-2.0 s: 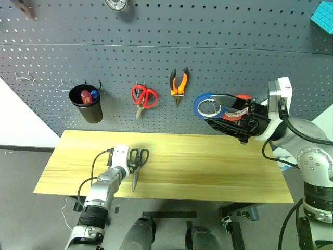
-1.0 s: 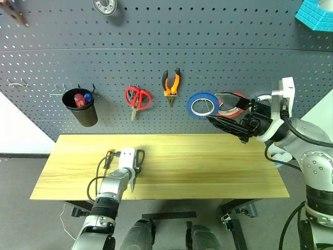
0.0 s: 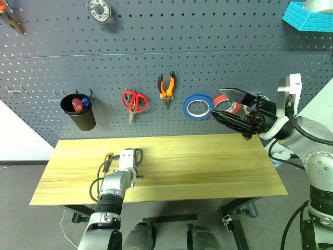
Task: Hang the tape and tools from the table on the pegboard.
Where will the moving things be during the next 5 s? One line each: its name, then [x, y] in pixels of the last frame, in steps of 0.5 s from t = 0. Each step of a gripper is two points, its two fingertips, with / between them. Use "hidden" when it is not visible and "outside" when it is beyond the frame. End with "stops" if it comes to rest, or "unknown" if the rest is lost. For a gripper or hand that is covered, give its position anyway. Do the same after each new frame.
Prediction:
blue-handled scissors: [134, 167] [136, 167] [141, 166] [144, 167] [148, 160] [152, 149] [157, 137] [154, 125] [145, 114] [138, 105] [121, 108]
left gripper: [132, 171]/[135, 171] [133, 171]/[136, 171] [138, 171]/[141, 171] [140, 171]/[143, 172] [144, 164]/[147, 165] [148, 154]/[151, 156] [152, 142]/[155, 144] [148, 131]/[152, 133] [138, 121]/[142, 122] [131, 113]/[135, 114] [116, 116]/[120, 117]
right gripper: [219, 90]/[210, 111] [218, 91]/[208, 112] [218, 92]/[207, 113] [217, 94]/[207, 115] [225, 95]/[216, 117] [240, 89]/[234, 113] [251, 80]/[246, 104] [260, 75]/[254, 99] [268, 73]/[262, 97] [274, 71]/[268, 95] [276, 69]/[270, 93]

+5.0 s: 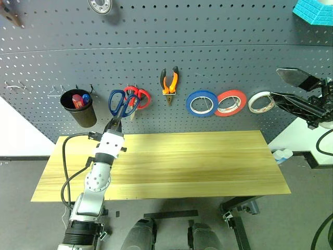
blue-handled scissors: [121, 108] [131, 110] [136, 109] [134, 110] [135, 110] [137, 109] [136, 108] stops
left gripper: [116, 116]/[120, 117] [125, 117]/[130, 118] [131, 116]/[135, 117] [129, 117]/[133, 118] [130, 116]/[135, 117] [132, 114]/[136, 115] [129, 117]/[141, 121] [122, 138]/[140, 143] [108, 149]/[129, 152] [99, 155]/[120, 157] [100, 157]/[121, 159]
right gripper: [276, 69]/[270, 93] [275, 69]/[268, 93] [274, 73]/[266, 95] [274, 75]/[265, 97] [273, 75]/[264, 97] [271, 78]/[263, 101] [271, 79]/[262, 102] [269, 79]/[261, 103] [243, 102]/[237, 126] [222, 118]/[217, 140] [218, 119]/[212, 140]

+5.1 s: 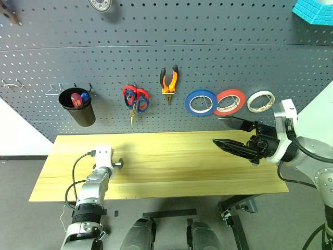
orange and black screwdriver: [107, 169] [107, 169] [106, 168] [106, 168] [106, 168] [111, 167] [127, 155] [143, 141] [151, 119] [149, 92] [139, 67]
left gripper: [100, 157]/[122, 159] [95, 158]/[115, 159] [98, 159]/[117, 159] [97, 161]/[111, 161] [104, 163]/[108, 164] [109, 161]/[114, 162] [125, 150]/[130, 151] [142, 136]/[147, 139] [149, 115]/[156, 118] [146, 89]/[155, 92] [135, 60]/[145, 64]
right gripper: [217, 119]/[212, 140] [219, 119]/[213, 140] [220, 118]/[215, 139] [222, 118]/[215, 139] [223, 117]/[216, 138] [223, 117]/[216, 137] [223, 116]/[216, 137] [224, 116]/[217, 136] [229, 105]/[223, 127] [246, 85]/[239, 108] [250, 83]/[243, 105]

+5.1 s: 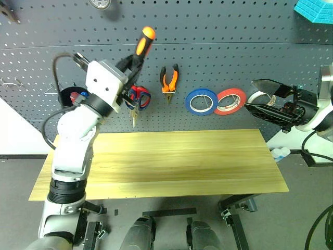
orange and black screwdriver: [137, 61] [97, 44] [72, 45] [57, 54] [63, 63] [61, 70] [56, 69] [60, 74] [72, 86] [80, 94] [79, 94]
left gripper: [133, 55]/[144, 59] [93, 36]/[104, 43] [67, 34]/[79, 42] [50, 46]/[62, 50] [57, 58]/[68, 60] [55, 65]/[66, 66] [49, 64]/[60, 66] [47, 62]/[64, 65] [46, 57]/[74, 65] [50, 56]/[83, 66] [69, 79]/[97, 91]
right gripper: [251, 82]/[244, 105] [249, 84]/[242, 106] [250, 83]/[243, 104] [251, 84]/[244, 105] [256, 83]/[247, 105] [259, 83]/[250, 104] [260, 83]/[250, 105] [260, 85]/[250, 106] [260, 86]/[251, 107] [261, 89]/[251, 109] [263, 97]/[253, 116]

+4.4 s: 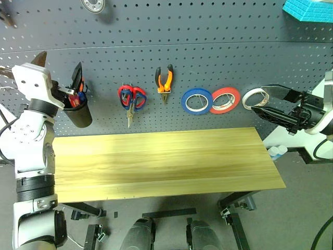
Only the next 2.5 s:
left gripper: [46, 51]/[81, 61] [65, 75]/[94, 86] [85, 98]/[108, 110] [98, 122]/[116, 133] [104, 145]/[120, 151] [108, 160]/[122, 164]
right gripper: [261, 87]/[251, 107] [263, 95]/[252, 115] [265, 103]/[254, 122] [268, 114]/[257, 130] [256, 135]/[244, 147] [251, 152]/[239, 161]

